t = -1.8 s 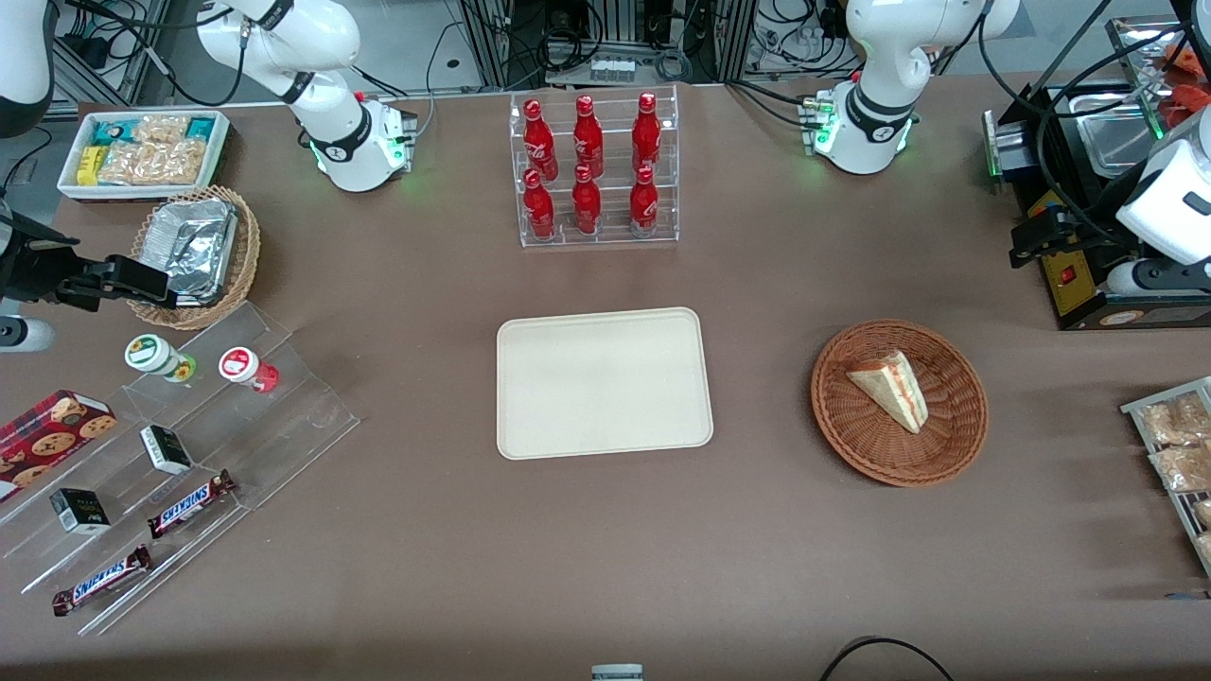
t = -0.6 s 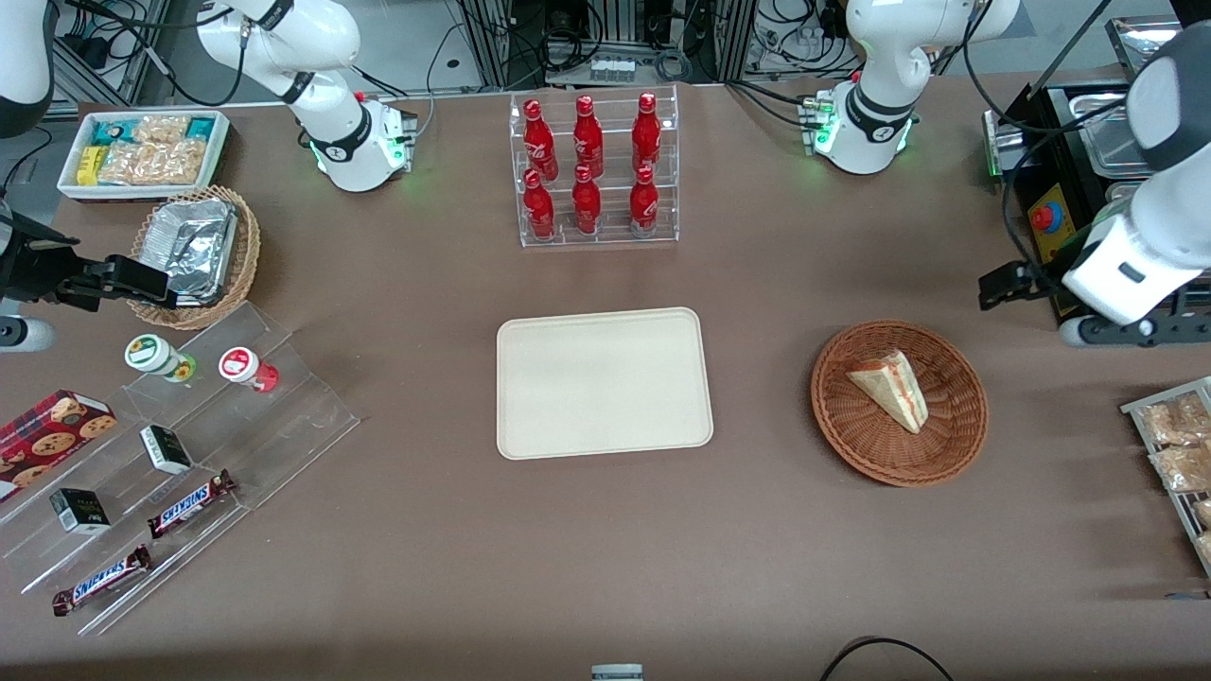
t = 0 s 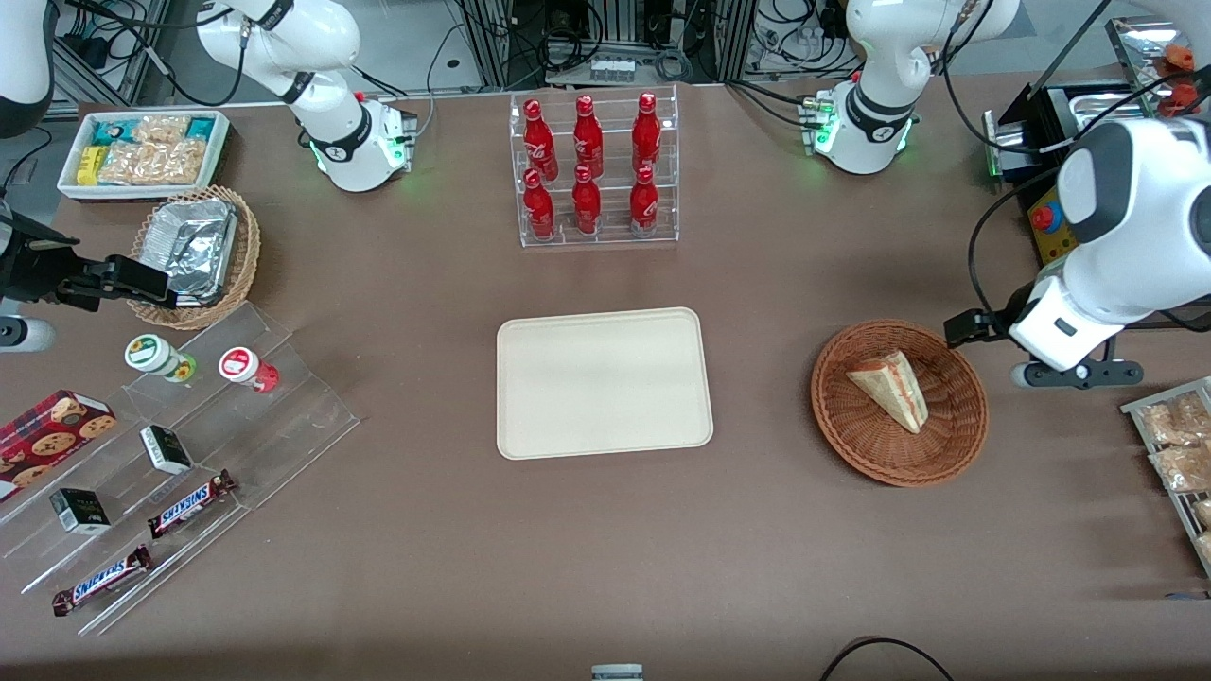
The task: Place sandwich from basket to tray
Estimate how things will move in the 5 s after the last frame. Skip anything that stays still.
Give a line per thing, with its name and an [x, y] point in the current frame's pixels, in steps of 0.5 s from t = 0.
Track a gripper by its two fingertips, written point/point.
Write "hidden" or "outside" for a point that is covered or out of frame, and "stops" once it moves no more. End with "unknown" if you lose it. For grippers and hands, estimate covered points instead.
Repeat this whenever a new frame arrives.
gripper: [952, 342]/[1016, 340] [932, 362]/[991, 356] [920, 375]/[966, 347] [904, 391]/[940, 353] [891, 390]/[926, 353] [890, 388]/[923, 353] [886, 388]/[918, 354] [881, 387]/[913, 353] [875, 389]/[904, 358] [888, 375]/[899, 363] [880, 360]/[887, 354]

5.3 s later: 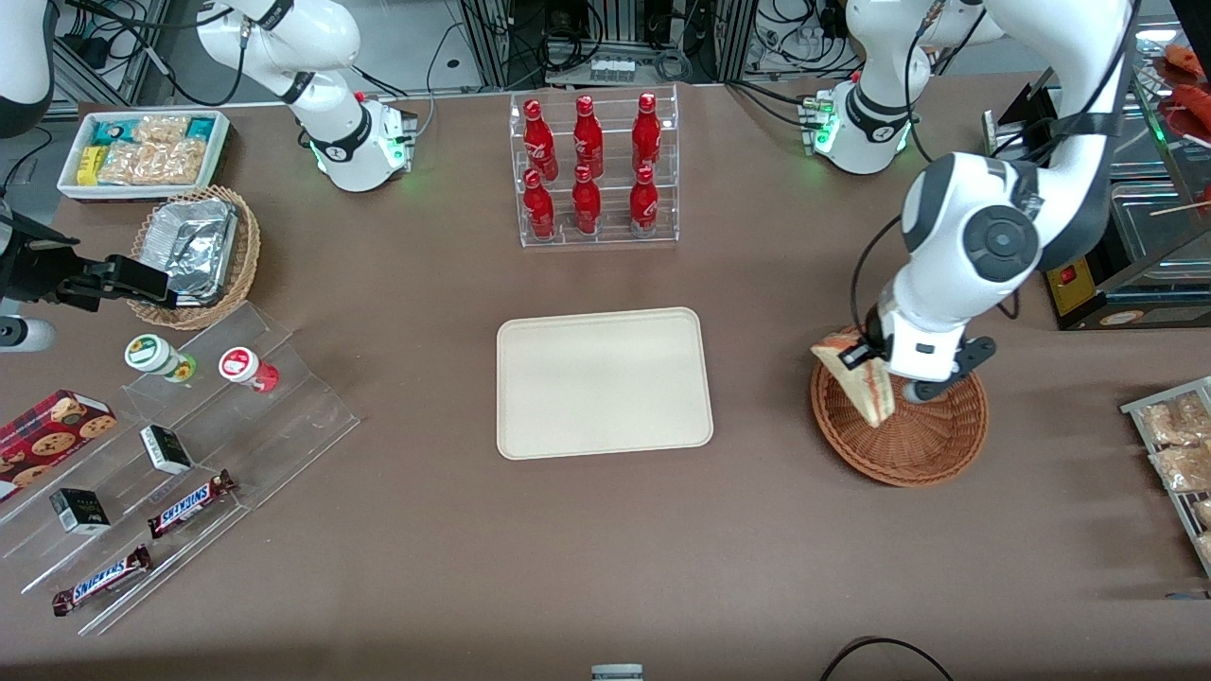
wrapped triangular sandwich: [857, 376] [781, 379] [706, 381] [656, 383] [636, 386] [616, 388] [605, 390] stops
gripper: [852, 360]/[859, 355] [771, 353]/[780, 350] [698, 349]/[707, 347] [643, 363]/[651, 362] [614, 372]/[623, 370] [601, 371]/[609, 369] [599, 369]/[607, 368] [599, 371]/[610, 369] [579, 377]/[621, 369] [577, 366]/[632, 355] [604, 366]/[664, 353]

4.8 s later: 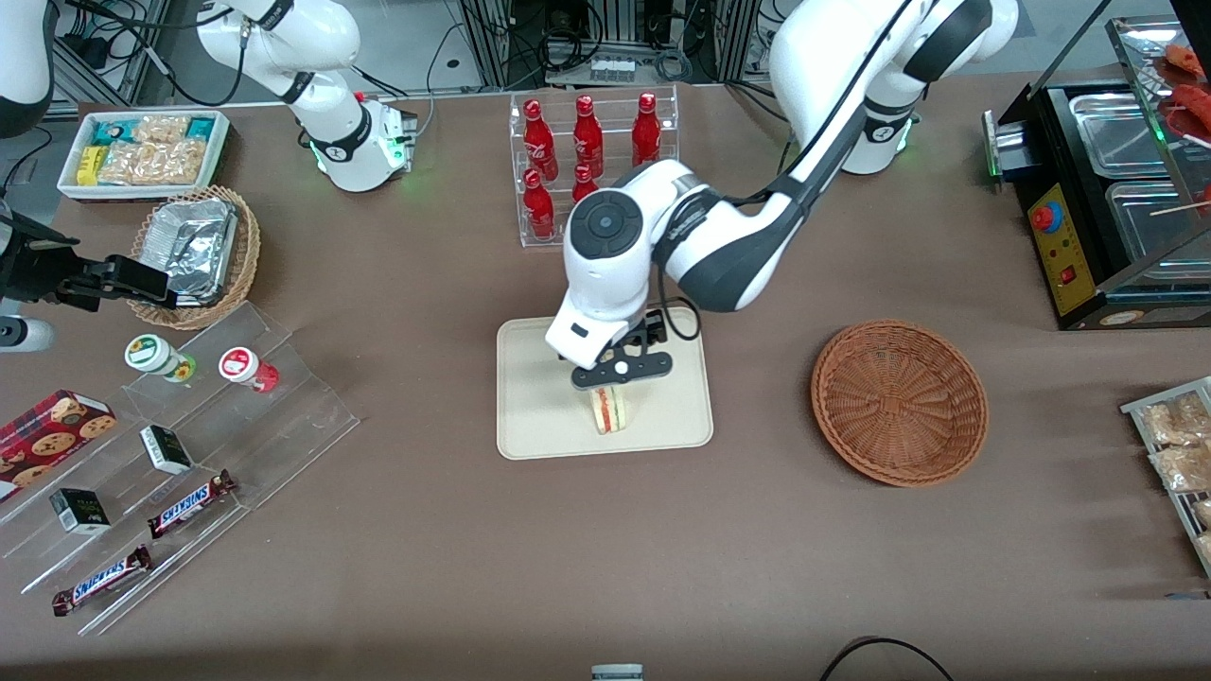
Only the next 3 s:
gripper: [583, 361]/[641, 350] [662, 377]/[726, 369] [763, 375]/[830, 375] [855, 339]/[927, 345] [899, 288]/[975, 293] [931, 284]/[1006, 286] [970, 270]/[1044, 272]

